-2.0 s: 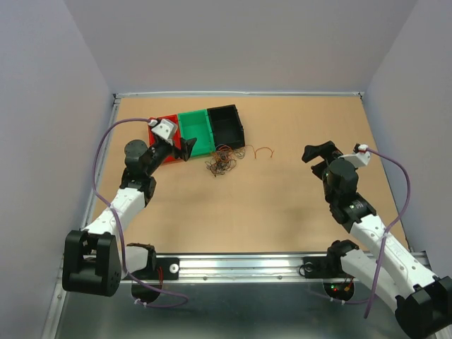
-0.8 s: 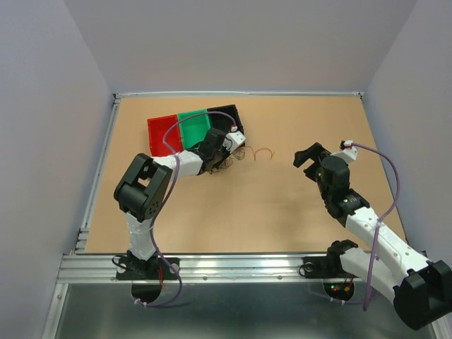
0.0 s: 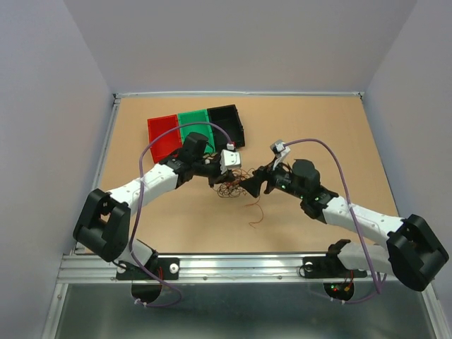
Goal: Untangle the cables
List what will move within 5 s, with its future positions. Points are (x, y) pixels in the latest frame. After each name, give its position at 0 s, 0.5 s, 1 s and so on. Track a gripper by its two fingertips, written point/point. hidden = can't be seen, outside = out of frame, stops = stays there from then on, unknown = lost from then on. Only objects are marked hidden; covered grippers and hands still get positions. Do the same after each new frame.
tangled cable bundle: (232, 184) (227, 174) (226, 166) (210, 147) (214, 155) (255, 202) stops
thin orange cable: (244, 192) (240, 180) (236, 170) (247, 152) (279, 155) (292, 177) (286, 168) (287, 158) (287, 154) (266, 160) (251, 164)
thin black cable: (230, 185) (225, 175) (224, 167) (206, 149) (211, 156) (252, 201) stops
robot's left gripper: (235, 179)/(235, 179) (230, 170)/(230, 170) (225, 161)/(225, 161) (191, 133)/(191, 133) (211, 142)/(211, 142) (228, 158)/(236, 174) (277, 146)/(281, 170) (286, 171)/(288, 184) (271, 158)/(271, 158) (256, 148)/(256, 148) (253, 148)/(253, 148)
robot's right gripper: (238, 183)/(250, 173) (243, 176)/(260, 168) (243, 178)/(254, 175) (297, 152)/(297, 152) (343, 153)/(343, 153) (311, 149)/(311, 149) (303, 134)/(303, 134) (310, 112)/(310, 112) (328, 115)/(328, 115) (268, 149)/(279, 148) (254, 156)/(265, 150)

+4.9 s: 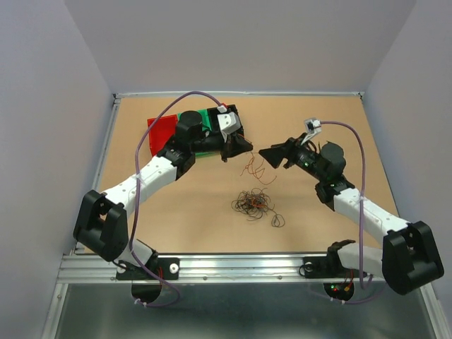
thin orange cable: (254, 165) (240, 160) (212, 124) (198, 103) (189, 82) (198, 96) (198, 126) (198, 137) stops
robot's left gripper: (253, 147)/(253, 147) (251, 144)/(251, 144) (213, 90)/(213, 90) (205, 75)/(205, 75) (193, 42)/(193, 42) (197, 59)/(197, 59) (194, 135)/(194, 135) (193, 116)/(193, 116) (188, 122)/(204, 130) (188, 121)/(197, 126) (196, 138)/(198, 140)

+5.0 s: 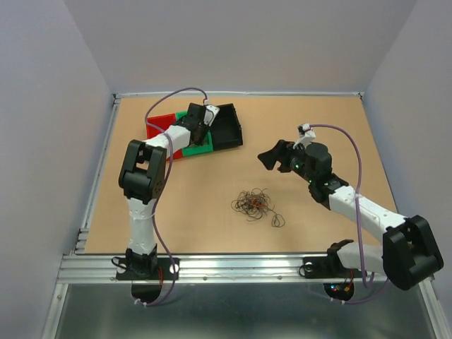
tangled cable bundle: (254, 204) (254, 204) (254, 204) (255, 205) (238, 192) (223, 182) (209, 176) (246, 150) (277, 138) (273, 138) (304, 145)
thin black cable: (251, 203) (251, 203) (251, 203) (251, 203) (236, 190) (221, 177) (208, 163) (215, 135) (224, 119) (222, 114) (145, 89)
robot's left gripper: (196, 138)/(198, 140) (175, 116)/(195, 124) (237, 166)/(244, 188) (241, 197)/(241, 197) (227, 158)/(227, 158) (228, 166)/(228, 166) (218, 130)/(218, 130) (168, 101)/(168, 101) (157, 92)/(157, 92) (249, 125)/(249, 125) (63, 67)/(63, 67)
robot's right gripper: (258, 155)/(273, 155) (243, 164)/(262, 161) (261, 149)/(282, 148) (266, 144)/(287, 145) (237, 173)/(251, 167) (225, 178)/(234, 169) (213, 180)/(213, 180) (258, 131)/(258, 131) (292, 131)/(292, 131) (225, 149)/(225, 149) (360, 153)/(360, 153)

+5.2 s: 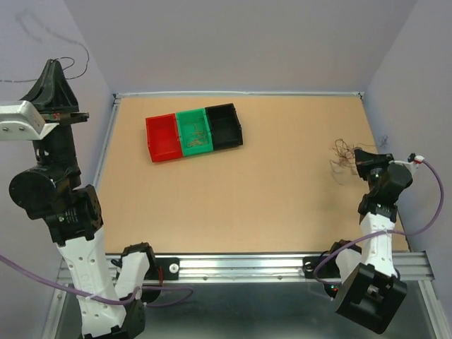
tangled cable bundle: (346, 155) (319, 150) (291, 158) (267, 180) (262, 194) stops
thin black cable: (58, 65) (174, 82) (235, 116) (224, 142) (206, 137) (164, 108) (152, 86) (162, 87) (157, 92) (157, 111) (162, 123)
robot's left gripper: (59, 55)/(59, 55) (158, 55)/(158, 55) (202, 99)/(202, 99) (201, 111)/(201, 111) (192, 110)/(192, 110) (127, 71)/(127, 71) (127, 39)/(127, 39) (133, 53)/(133, 53) (111, 21)/(111, 21) (118, 47)/(118, 47) (145, 104)/(145, 104)
robot's right gripper: (355, 149)/(355, 149) (343, 134)/(343, 134) (296, 146)/(296, 146) (265, 158)/(285, 155) (252, 158)/(272, 150) (252, 156)/(272, 147) stops

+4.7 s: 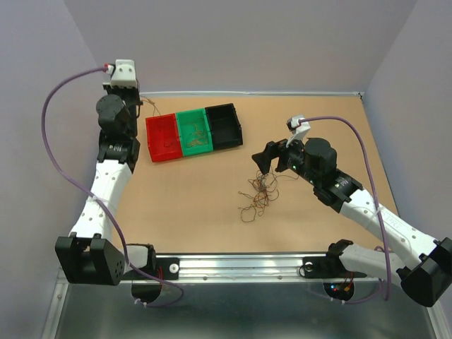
thin black cable: (157, 117) (164, 126) (167, 128) (166, 131) stops
robot's left gripper: (127, 76)/(127, 76) (149, 110)/(149, 110) (162, 139)/(162, 139) (151, 123)/(164, 126) (148, 116)/(163, 120) (149, 94)/(167, 98) (164, 115)/(172, 118) (168, 122)/(168, 122) (156, 115)/(156, 115) (157, 137)/(166, 139) (165, 135)/(165, 135)

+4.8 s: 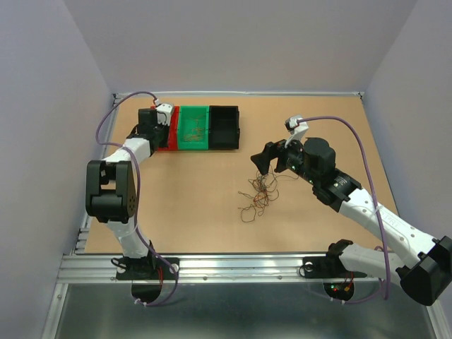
robot's left gripper: (165, 140)/(165, 140) (163, 120)/(163, 120) (140, 130)/(153, 131) (149, 134)/(167, 137) (162, 136)/(167, 137) (164, 130)/(164, 130) (173, 122)/(173, 122) (168, 128)/(170, 128) (161, 124)/(167, 125) (161, 122)/(171, 124) (165, 127)/(165, 127)

